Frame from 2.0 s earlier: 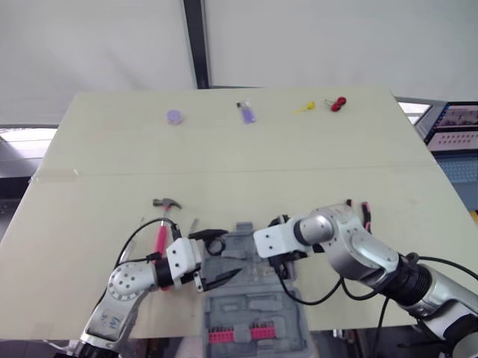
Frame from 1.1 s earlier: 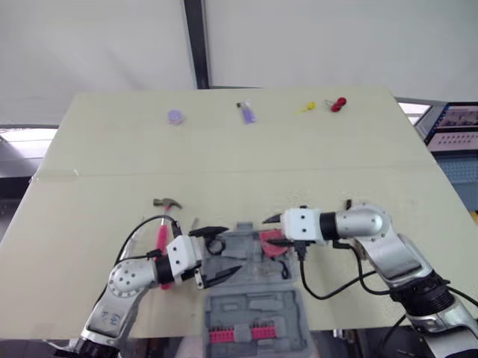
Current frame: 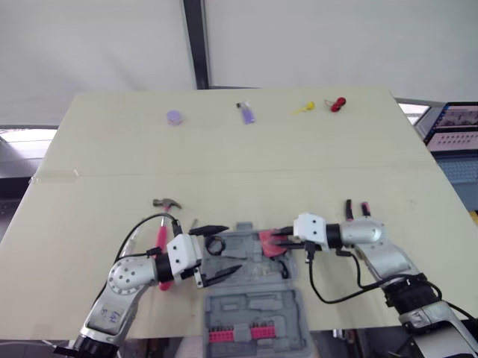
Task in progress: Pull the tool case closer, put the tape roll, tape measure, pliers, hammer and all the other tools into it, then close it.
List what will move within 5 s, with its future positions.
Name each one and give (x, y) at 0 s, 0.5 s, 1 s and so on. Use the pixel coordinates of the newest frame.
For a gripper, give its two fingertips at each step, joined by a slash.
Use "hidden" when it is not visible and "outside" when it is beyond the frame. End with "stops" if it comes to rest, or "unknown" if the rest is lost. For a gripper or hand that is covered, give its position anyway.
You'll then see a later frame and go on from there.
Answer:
pink tape measure: (273, 243) (273, 246) (272, 250) (272, 253) (273, 248) stops
pink and black pliers: (359, 228) (359, 230) (354, 236) (353, 238) (358, 230) (359, 230) (357, 229) (358, 229) (359, 228) (361, 228) (363, 228)
left gripper: (229, 227)/(243, 265) (229, 228)/(243, 265) (229, 229)/(242, 265) (229, 229)/(241, 266) (197, 220)/(214, 251) (79, 211)/(113, 225) (21, 236)/(62, 240) (112, 229)/(138, 248) (204, 223)/(214, 256) (277, 217)/(275, 262) (277, 216)/(277, 261)
right gripper: (270, 234)/(273, 244) (269, 234)/(272, 245) (267, 238)/(269, 248) (267, 241)/(269, 250) (310, 229)/(305, 238) (416, 212)/(391, 221) (442, 228)/(411, 229) (415, 235)/(388, 234) (389, 242)/(364, 240) (368, 246)/(348, 243) (369, 243)/(362, 240)

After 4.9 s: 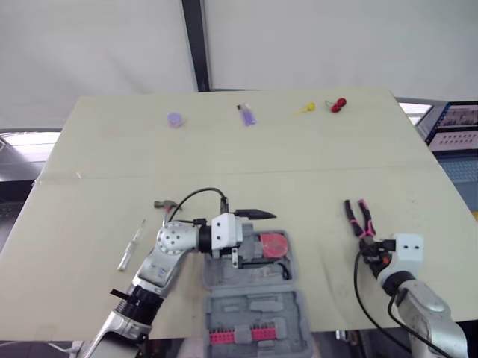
pink and black pliers: (363, 227) (363, 228) (299, 236) (252, 255) (238, 266) (239, 268) (240, 270) stops
left gripper: (277, 216)/(277, 261) (277, 216)/(277, 260) (215, 228)/(227, 266) (176, 254)/(197, 288) (165, 269)/(190, 303) (165, 269)/(190, 303) (165, 268)/(191, 301) (165, 266)/(191, 299) (166, 265)/(192, 297) (167, 264)/(193, 295) (170, 262)/(195, 294)
right gripper: (368, 243)/(361, 240) (370, 244)/(363, 241) (314, 236)/(312, 246) (270, 245)/(270, 260) (254, 255)/(256, 269) (255, 258)/(256, 270) (256, 259)/(257, 271) (256, 261)/(257, 273) (255, 261)/(256, 273) (249, 262)/(251, 272) (238, 261)/(239, 269)

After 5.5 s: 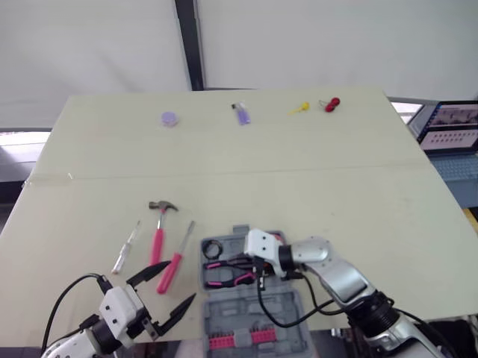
grey tool case: (253, 298) (253, 298) (252, 300) (252, 300) (251, 299) (251, 299) (251, 299) (251, 299) (253, 299) (256, 295) (254, 282)
pink tape measure: (270, 247) (269, 248) (268, 250) (269, 248) (267, 248) (267, 248) (267, 248) (268, 248) (270, 247) (273, 244) (274, 235)
pink and black pliers: (239, 273) (238, 274) (238, 277) (238, 276) (236, 275) (236, 275) (236, 275) (236, 275) (238, 274) (241, 271) (242, 258)
black tape roll: (212, 249) (211, 251) (211, 254) (211, 252) (210, 251) (210, 251) (210, 251) (210, 251) (212, 250) (216, 247) (218, 235)
left gripper: (172, 261)/(196, 292) (173, 262)/(197, 294) (173, 263)/(198, 295) (147, 217)/(173, 239) (15, 255)/(55, 252) (26, 245)/(66, 243) (114, 271)/(133, 272) (188, 296)/(189, 299) (202, 303)/(204, 306) (210, 291)/(212, 293) (211, 274)/(213, 276)
right gripper: (226, 260)/(228, 266) (224, 262)/(226, 266) (223, 264)/(225, 268) (285, 210)/(276, 227) (409, 223)/(382, 233) (412, 222)/(386, 232) (354, 251)/(342, 258) (307, 277)/(305, 280) (302, 283)/(300, 287) (295, 281)/(294, 284) (294, 271)/(292, 274)

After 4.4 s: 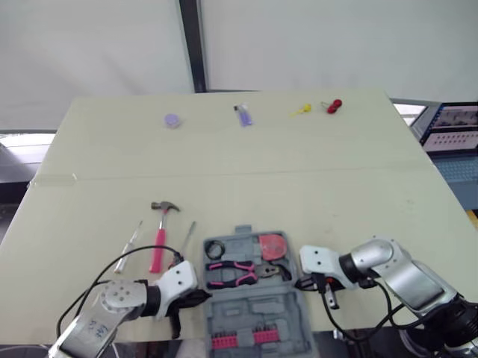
grey tool case: (256, 298) (254, 284) (252, 271) (251, 264) (252, 262) stops
pink tape measure: (273, 246) (274, 237) (276, 227) (275, 222) (273, 219) (271, 217) stops
pink and black pliers: (241, 274) (242, 260) (242, 247) (242, 241) (242, 239) stops
black tape roll: (215, 250) (218, 237) (221, 224) (221, 219) (220, 218) stops
left gripper: (210, 294)/(212, 296) (211, 277)/(213, 280) (211, 261)/(213, 263) (211, 254)/(214, 256) (211, 254)/(214, 255) (211, 253)/(214, 255) (211, 253)/(214, 255) (211, 253)/(214, 255) (205, 251)/(208, 254) (197, 239)/(200, 243) (128, 219)/(146, 222)
right gripper: (296, 283)/(294, 286) (294, 273)/(292, 276) (292, 262)/(291, 265) (290, 256)/(289, 259) (289, 253)/(288, 255) (288, 248)/(286, 251) (288, 248)/(286, 251) (288, 248)/(286, 251) (293, 248)/(291, 250) (307, 238)/(305, 241) (360, 215)/(348, 221)

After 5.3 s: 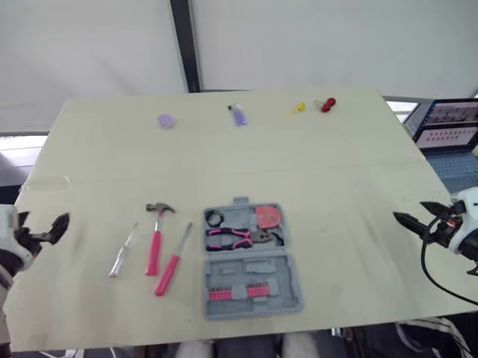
pink tape measure: (268, 217) (267, 217) (270, 217) (275, 218) (277, 218) (280, 218) stops
pink and black pliers: (238, 239) (237, 239) (240, 238) (244, 238) (245, 238) (249, 238) stops
black tape roll: (214, 219) (213, 219) (216, 218) (222, 217) (223, 217) (226, 216) stops
clear tester screwdriver: (123, 251) (123, 251) (126, 249) (131, 246) (133, 245) (136, 242) (136, 241) stops
left gripper: (30, 212)/(69, 213) (25, 220)/(65, 219) (27, 224)/(67, 222) (36, 222)/(75, 220) (39, 220)/(78, 219) (43, 220)/(81, 220) (65, 224)/(100, 227) (103, 232)/(132, 239) (118, 236)/(146, 245) (126, 237)/(148, 244) (131, 236)/(142, 239)
right gripper: (420, 202)/(393, 212) (423, 204)/(395, 212) (422, 203)/(393, 212) (416, 202)/(388, 211) (415, 202)/(387, 212) (413, 204)/(385, 213) (372, 197)/(352, 214) (307, 187)/(299, 217) (290, 192)/(286, 229) (283, 194)/(281, 233) (283, 194)/(281, 233)

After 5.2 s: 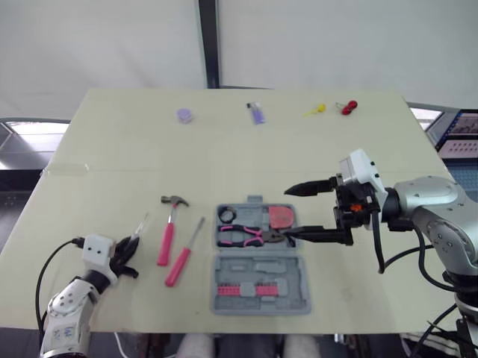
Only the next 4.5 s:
clear tester screwdriver: (134, 238) (170, 233) (206, 228) (231, 239) (249, 251) (252, 255) (253, 258) stops
left gripper: (132, 236)/(140, 237) (169, 230)/(174, 235) (205, 223)/(208, 232) (230, 233)/(233, 242) (249, 244)/(251, 253) (253, 248)/(255, 257) (255, 251)/(258, 260) stops
right gripper: (283, 194)/(282, 233) (295, 199)/(294, 236) (307, 204)/(307, 239) (313, 214)/(313, 249) (316, 224)/(317, 259) (319, 224)/(320, 258) (322, 223)/(322, 258) stops

